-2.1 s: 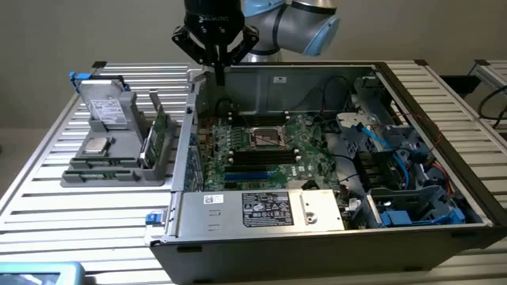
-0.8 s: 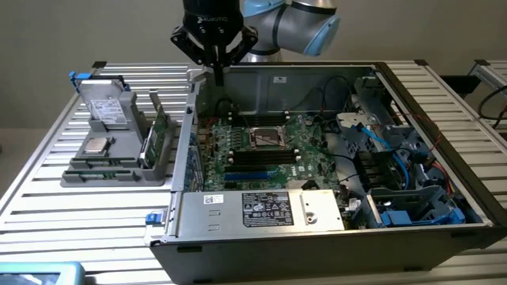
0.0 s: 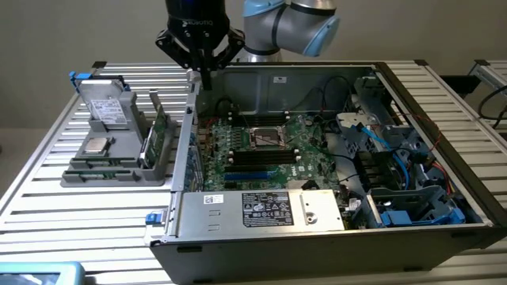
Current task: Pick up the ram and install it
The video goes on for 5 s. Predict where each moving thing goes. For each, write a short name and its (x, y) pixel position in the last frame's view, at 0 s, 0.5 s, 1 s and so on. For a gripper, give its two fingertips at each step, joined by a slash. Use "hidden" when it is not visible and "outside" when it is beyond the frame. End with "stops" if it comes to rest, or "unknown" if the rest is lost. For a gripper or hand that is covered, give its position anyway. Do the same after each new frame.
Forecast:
gripper: (209, 88)/(208, 88) (196, 90)/(195, 90) (182, 93)/(181, 93) (168, 96)/(168, 96) (156, 100)/(155, 100) (144, 105)/(144, 105) (131, 110)/(131, 110) (119, 114)/(118, 114) (106, 117)/(106, 117) (96, 117)/(95, 117) (88, 116)/(87, 116)

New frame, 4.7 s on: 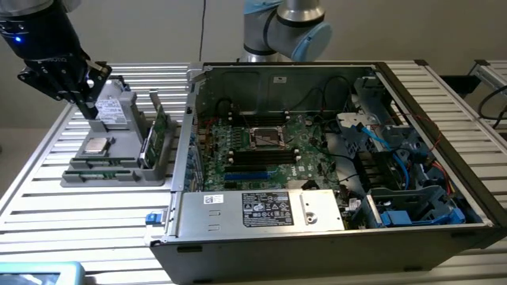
gripper: (93, 117)/(92, 117) (84, 116)/(84, 116) (80, 115)/(79, 115) stops

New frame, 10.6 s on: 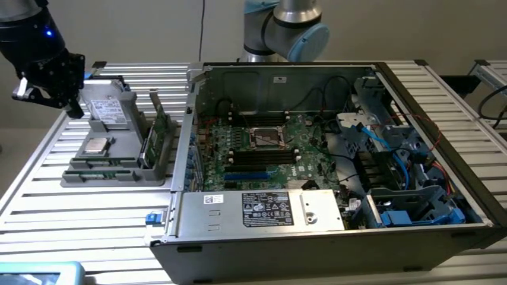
gripper: (77, 117)/(77, 117) (77, 117)/(77, 118) (78, 118)/(78, 118) (78, 119)/(78, 119) (80, 120)/(80, 120) (82, 122)/(82, 123) (85, 121)/(80, 129) (88, 123)/(80, 135) (90, 126)/(82, 139) (91, 130)/(84, 143) (92, 136)/(85, 149)

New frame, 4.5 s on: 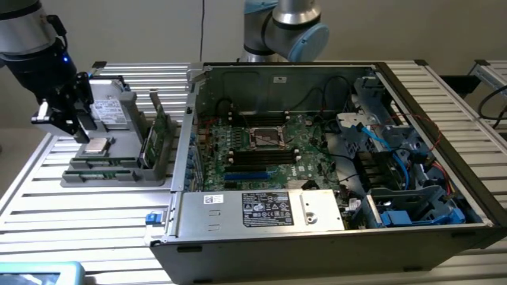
gripper: (91, 130)/(84, 143) (92, 136)/(85, 149) (95, 140)/(88, 153) (97, 144)/(91, 156) (98, 147)/(92, 160) (98, 150)/(92, 163) (100, 153)/(94, 166) (102, 156)/(96, 168) (104, 158)/(98, 171) (105, 160)/(99, 173) (106, 163)/(101, 175)

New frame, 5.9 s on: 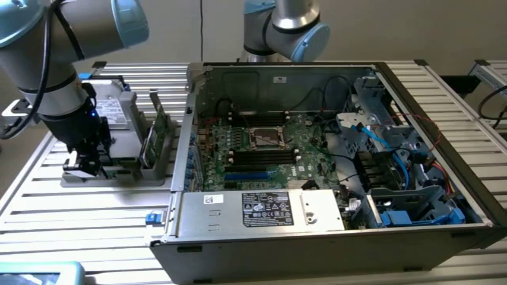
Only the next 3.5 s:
green RAM stick: (100, 175) (100, 175) (100, 175) (99, 173) (97, 171) (91, 164) (86, 157) (83, 153)
gripper: (108, 166)/(103, 179) (109, 168)/(104, 180) (109, 169)/(104, 181) (108, 173)/(106, 177) (104, 170)/(104, 171) (100, 163)/(100, 164) (96, 156)/(95, 157) (91, 148)/(90, 149)

